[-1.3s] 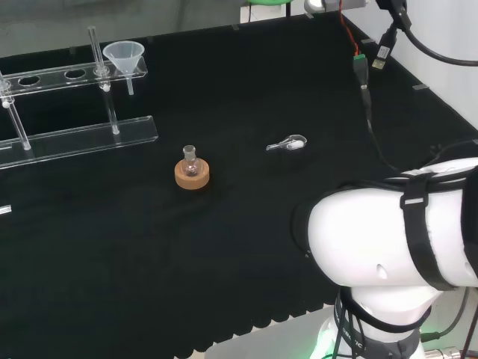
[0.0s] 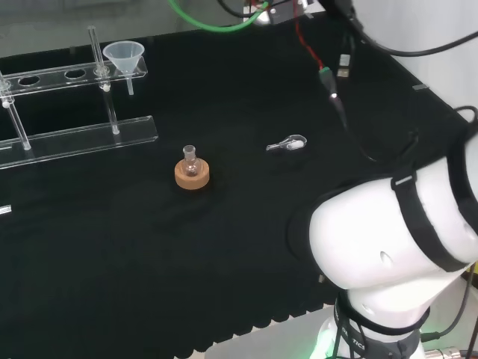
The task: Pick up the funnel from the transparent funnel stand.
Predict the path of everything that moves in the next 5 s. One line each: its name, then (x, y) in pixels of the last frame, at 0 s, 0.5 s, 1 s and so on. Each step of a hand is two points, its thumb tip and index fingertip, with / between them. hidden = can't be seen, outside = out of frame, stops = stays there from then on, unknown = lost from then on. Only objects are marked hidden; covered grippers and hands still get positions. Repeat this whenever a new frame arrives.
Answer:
robot hand: outside (139, 4)/(153, 0) (106, 3)/(120, 0) (90, 17)/(102, 0) (86, 40)/(96, 10) (89, 54)/(98, 22) (95, 60)/(103, 29) (105, 63)/(112, 39) (111, 68)/(119, 43) (108, 70)/(119, 43) (110, 72)/(123, 46)

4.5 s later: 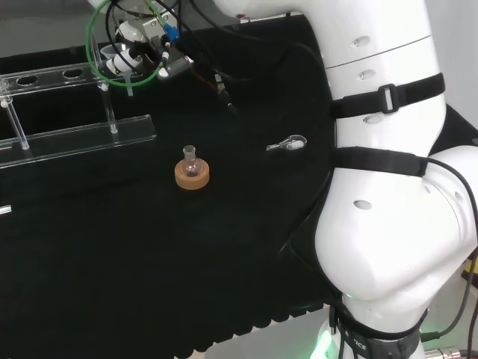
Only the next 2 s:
translucent plastic funnel: (123, 62) (123, 62) (118, 40) hidden hidden
robot hand: (108, 70)/(119, 43) (110, 72)/(123, 46) (107, 57)/(119, 25) outside outside

